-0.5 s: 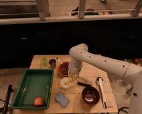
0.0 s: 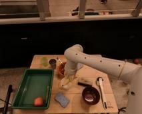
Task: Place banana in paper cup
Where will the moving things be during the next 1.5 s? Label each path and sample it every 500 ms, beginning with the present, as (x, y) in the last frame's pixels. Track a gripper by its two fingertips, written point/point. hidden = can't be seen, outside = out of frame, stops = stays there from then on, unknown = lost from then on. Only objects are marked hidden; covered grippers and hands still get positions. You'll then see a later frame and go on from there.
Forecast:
small yellow banana: (69, 82) (67, 83) (66, 83) (65, 82)
robot's right gripper: (70, 81)/(68, 80) (68, 82)/(66, 81) (71, 84)/(61, 79) (74, 85)/(60, 77)

